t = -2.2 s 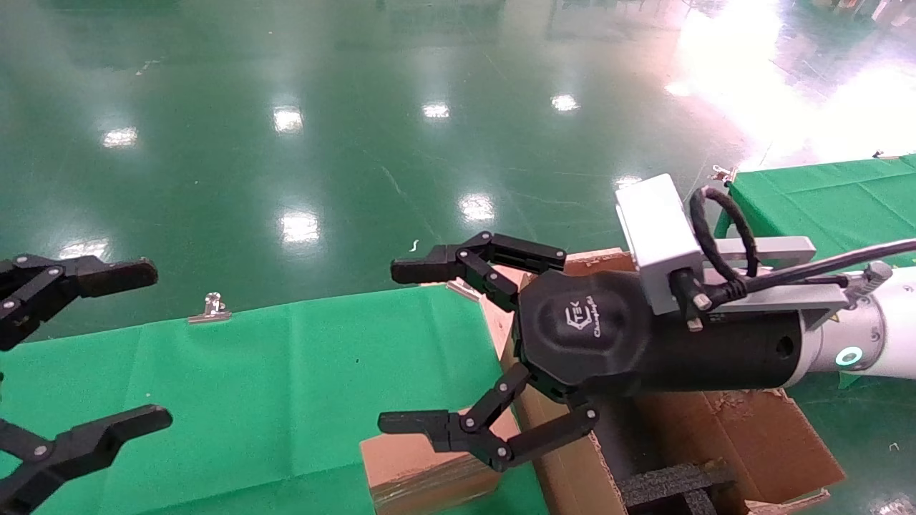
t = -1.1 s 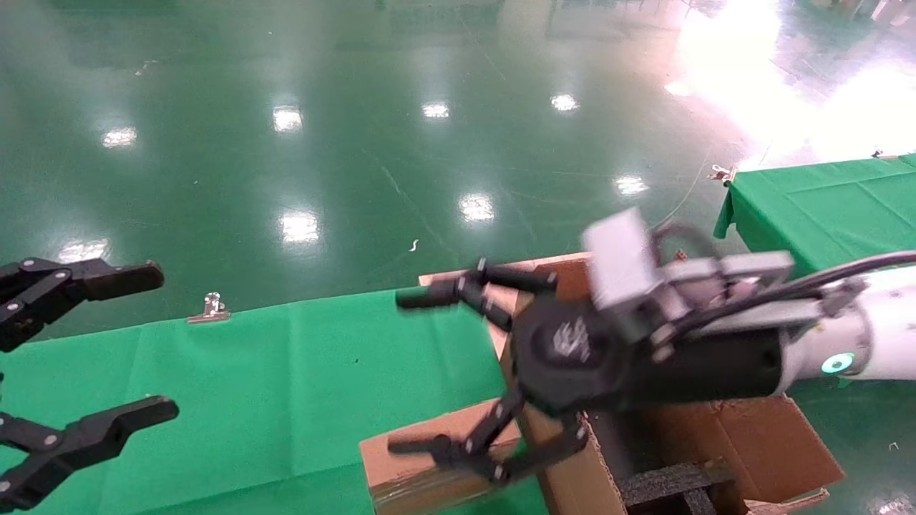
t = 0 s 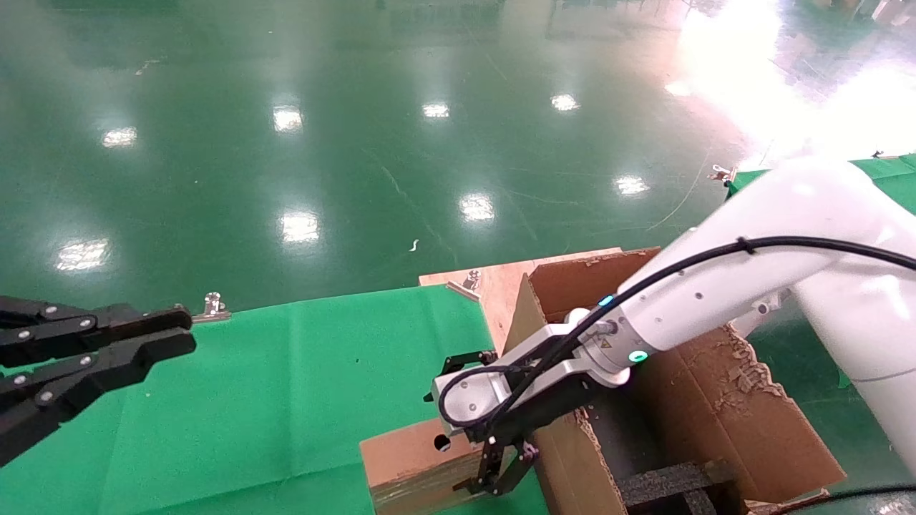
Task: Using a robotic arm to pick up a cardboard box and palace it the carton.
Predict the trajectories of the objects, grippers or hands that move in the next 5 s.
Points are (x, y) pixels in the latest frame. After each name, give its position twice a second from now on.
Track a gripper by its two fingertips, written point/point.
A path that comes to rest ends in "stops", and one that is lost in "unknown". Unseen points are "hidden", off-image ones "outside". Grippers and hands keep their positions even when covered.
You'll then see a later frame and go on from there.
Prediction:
small cardboard box with a hole: (441, 461) (441, 461) (439, 453) (435, 432) (437, 396) (460, 297) (535, 232) (674, 261) (699, 271) (730, 295) (744, 318)
robot's left gripper: (117, 348)/(113, 324) (117, 342)/(115, 330) (115, 359)/(108, 315) (104, 391)/(90, 294) (90, 411)/(74, 284) stops
robot's right gripper: (457, 473)/(432, 405) (464, 470)/(435, 406) (459, 466)/(435, 411) (449, 454)/(436, 422) (448, 367)/(442, 352) (475, 255)/(470, 239) (569, 233)/(566, 218) (705, 261)/(705, 247) (723, 277)/(724, 264) (741, 289)/(747, 281) (756, 296)/(764, 292)

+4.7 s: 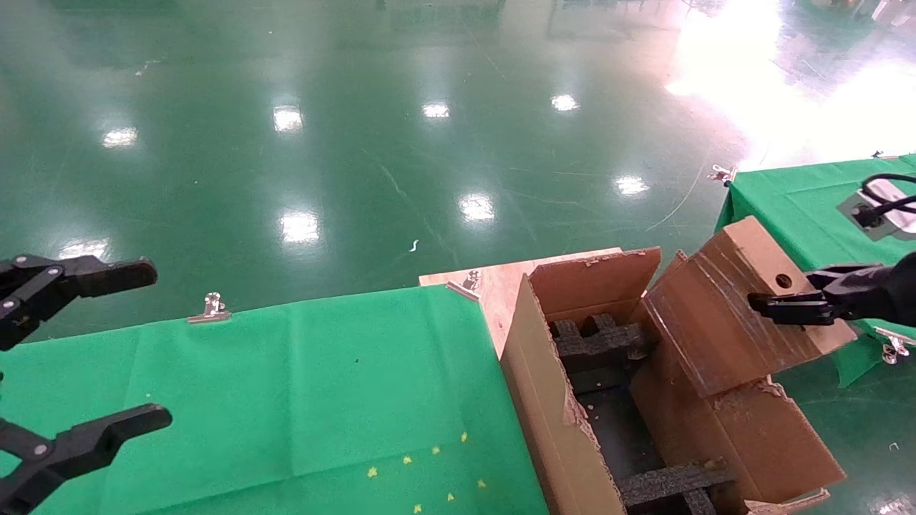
small cardboard box with a hole: (746, 306) (742, 326) (738, 347) (729, 366) (713, 376) (697, 384) (686, 398) (680, 406) (678, 407) (679, 404) (666, 413)
robot's right gripper: (751, 292)/(759, 286) (754, 303)/(762, 299) (746, 333)/(754, 330) (736, 349)/(744, 347) (713, 360)/(720, 357) (694, 372)/(701, 369) (679, 389)/(686, 386) (670, 401)/(677, 398) (669, 401)/(679, 395) (664, 387)/(687, 375) (654, 334)/(689, 315)

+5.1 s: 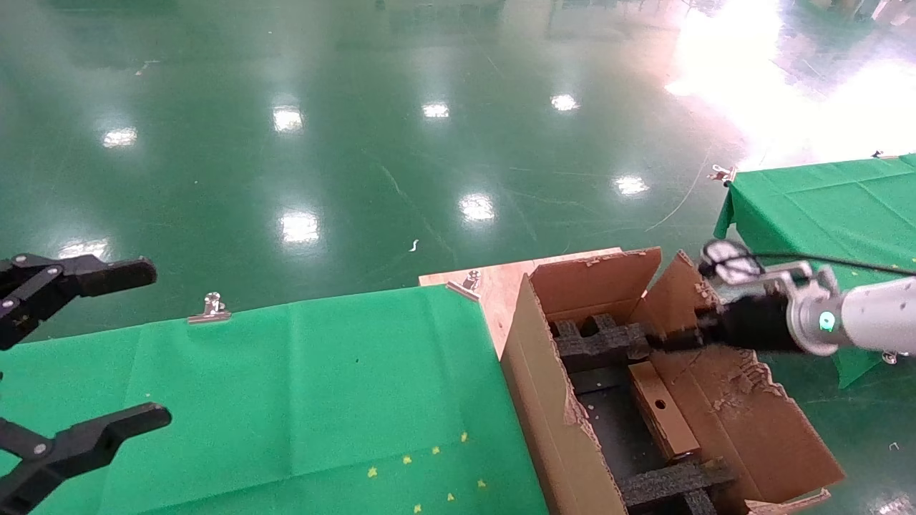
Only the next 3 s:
robot's right gripper: (645, 316)/(681, 296) (583, 256)/(616, 224) (564, 257)/(596, 223) (505, 276)/(533, 233) (451, 303)/(473, 245) (413, 342)/(428, 259) (402, 394)/(406, 276)

